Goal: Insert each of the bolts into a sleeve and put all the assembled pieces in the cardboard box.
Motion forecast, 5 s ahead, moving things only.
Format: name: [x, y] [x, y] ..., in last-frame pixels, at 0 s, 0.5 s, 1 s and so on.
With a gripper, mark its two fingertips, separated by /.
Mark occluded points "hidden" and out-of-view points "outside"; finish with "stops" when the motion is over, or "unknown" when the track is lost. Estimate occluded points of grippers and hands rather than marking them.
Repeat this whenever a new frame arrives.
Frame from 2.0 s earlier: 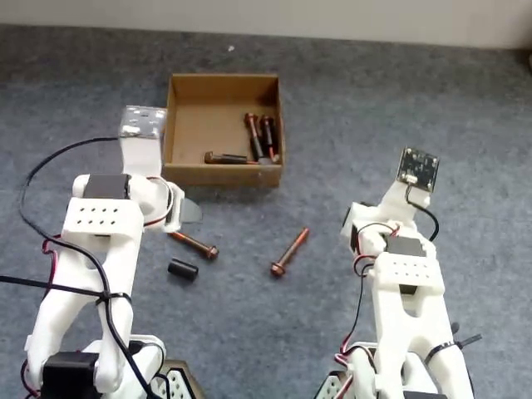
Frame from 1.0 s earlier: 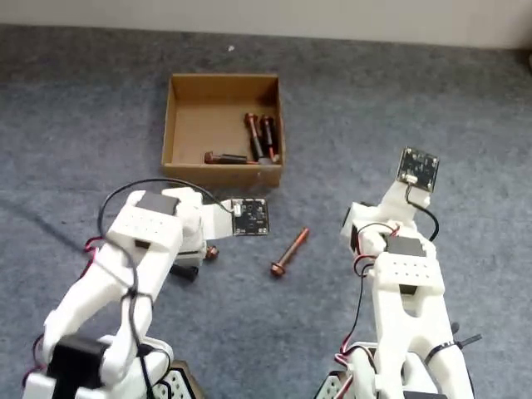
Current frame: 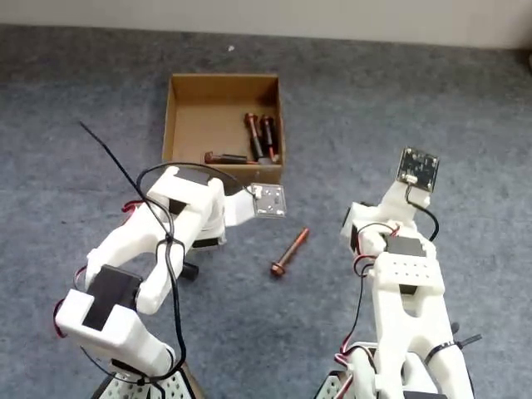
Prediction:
copper bolt: hidden hidden hidden [208, 186] [219, 195] [230, 203] [239, 208] [236, 203] [240, 217] [243, 216] [254, 232]
black sleeve: hidden hidden hidden [301, 228] [284, 232] [266, 237] [253, 240] [254, 240] [255, 241] stops
left gripper: [202, 242]/[200, 251] [201, 219]/[205, 225] [200, 197]/[209, 199] [201, 180]/[215, 180] [209, 188]/[224, 186] [217, 195]/[234, 193] [222, 199]/[241, 196] [217, 195]/[239, 192] [222, 208]/[243, 206] [226, 213]/[254, 217] [197, 206]/[241, 207]
right gripper: [362, 209]/[376, 214] [338, 217]/[354, 220] [314, 224]/[332, 225] [291, 231]/[311, 230] [274, 236]/[293, 231] [257, 242]/[275, 232] [243, 246]/[261, 233] [242, 243]/[262, 232] [244, 246]/[262, 233] stops

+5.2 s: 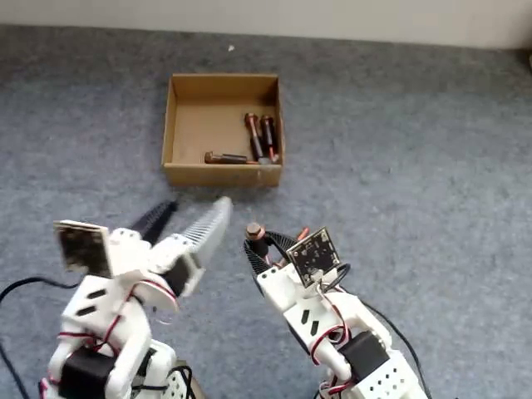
copper bolt: [261, 245] [288, 229] [294, 211] [268, 145] [244, 124] [203, 116] [196, 110] stops
black sleeve: [258, 244] [287, 228] [292, 210] [272, 150] hidden [209, 111] [203, 105] stops
left gripper: [176, 202]/[228, 198] [84, 241]/[125, 220] [81, 248]/[114, 230] stops
right gripper: [246, 243]/[267, 234] [275, 225]/[296, 219] [279, 207]/[301, 201] [255, 145]/[278, 140] [239, 131]/[257, 124] [234, 180]/[254, 170] [180, 278]/[197, 254] [180, 276]/[193, 254] [186, 275]/[197, 256] [214, 270]/[223, 255] [214, 269]/[223, 255]

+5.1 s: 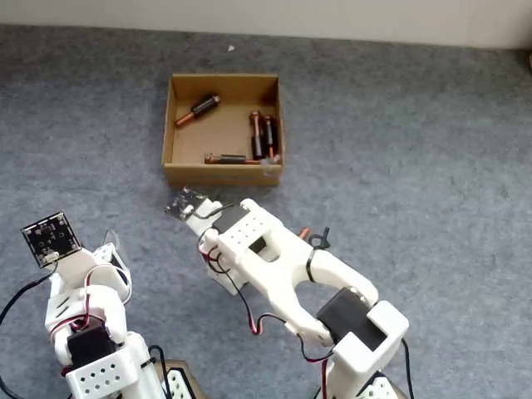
copper bolt: [290, 252] hidden [290, 252] [290, 252] [290, 252] [290, 252] [289, 251] [282, 245] [247, 234] [212, 229] [213, 225]
black sleeve: hidden hidden hidden [401, 199] [417, 197] stops
left gripper: [81, 249]/[112, 232] [81, 249]/[112, 232] [85, 247]/[120, 236] [132, 225]/[171, 224] [209, 214]/[249, 231] [268, 231]/[299, 244] [282, 237]/[303, 250] [283, 233]/[293, 240] [243, 221]/[253, 223] [197, 216]/[216, 207] [184, 208]/[232, 179]
right gripper: [214, 269]/[224, 254] [240, 247]/[251, 235] [306, 212]/[321, 208] [374, 197]/[390, 206] [404, 191]/[418, 204] stops

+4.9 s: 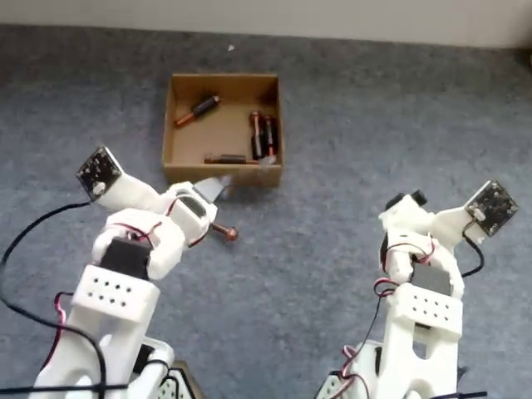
copper bolt: [213, 225] [213, 225] [213, 225] [213, 225] [213, 225] hidden hidden hidden hidden [213, 177] [237, 181]
black sleeve: [416, 200] [416, 200] [416, 200] [416, 200] [416, 200] [414, 202] [412, 204] [401, 206] [355, 207] [309, 208] [267, 229]
left gripper: [185, 208]/[230, 178] [181, 208]/[239, 184] [145, 196]/[185, 196] [196, 204]/[211, 234] [218, 213]/[218, 244] [217, 209]/[218, 233] [217, 206]/[219, 222] [215, 200]/[220, 210] [210, 184]/[222, 190] [205, 168]/[223, 171] [229, 166]/[249, 169]
right gripper: [402, 195]/[416, 208] [402, 195]/[416, 208] [402, 195]/[416, 208] [402, 195]/[416, 208] [402, 195]/[416, 208] [400, 196]/[415, 209] [399, 197]/[413, 210] [388, 200]/[404, 211] [342, 205]/[361, 209] [297, 211]/[318, 207] [257, 234]/[276, 222]

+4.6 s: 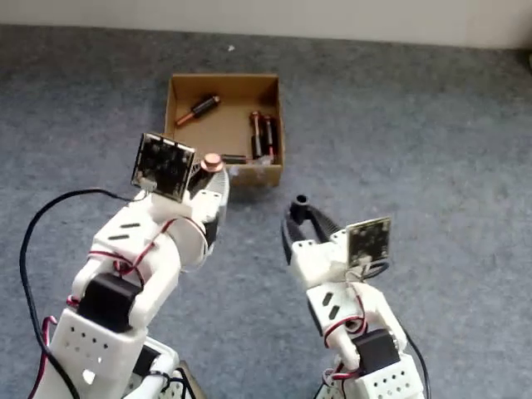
copper bolt: [213, 177] [243, 183] [249, 183] [257, 209] [252, 209] [250, 213] [255, 217] [261, 220] [267, 223] [271, 208] [274, 181]
black sleeve: [299, 209] [259, 234] [251, 240] hidden hidden [254, 240] [258, 236] [262, 231] [266, 227] [270, 209] [273, 182]
left gripper: [204, 165]/[224, 167] [235, 167]/[255, 170] [239, 165]/[260, 168] [248, 191]/[269, 196] [242, 191]/[263, 195] [238, 194]/[260, 198] [218, 196]/[245, 198] [184, 194]/[219, 194] [150, 192]/[194, 190] [133, 205]/[179, 203] [129, 227]/[172, 226]
right gripper: [288, 212]/[309, 207] [250, 240]/[268, 226] [241, 246]/[258, 230] [242, 246]/[259, 230] [242, 246]/[259, 230] [244, 245]/[261, 228] [248, 240]/[266, 225] [252, 234]/[271, 222] [255, 228]/[276, 219] [258, 209]/[280, 202] [261, 183]/[283, 176]

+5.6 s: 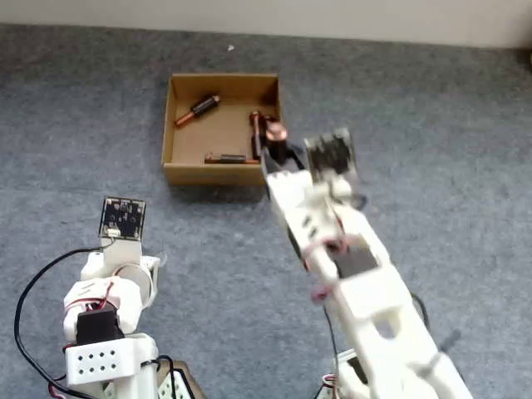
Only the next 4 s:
copper bolt: [278, 149] [269, 145] [260, 142] [254, 139] stops
black sleeve: [277, 149] [268, 142] [258, 136] [251, 131] stops
copper bolt with black sleeve: [257, 136] [247, 139] [238, 141] [230, 143] stops
right gripper: [264, 150]/[288, 145] [261, 148]/[283, 143] [258, 145]/[279, 140] [264, 150]/[281, 145] [299, 180]/[308, 179] [320, 188]/[328, 187] [322, 257]/[331, 255] [322, 282]/[330, 280] [322, 283]/[330, 281]

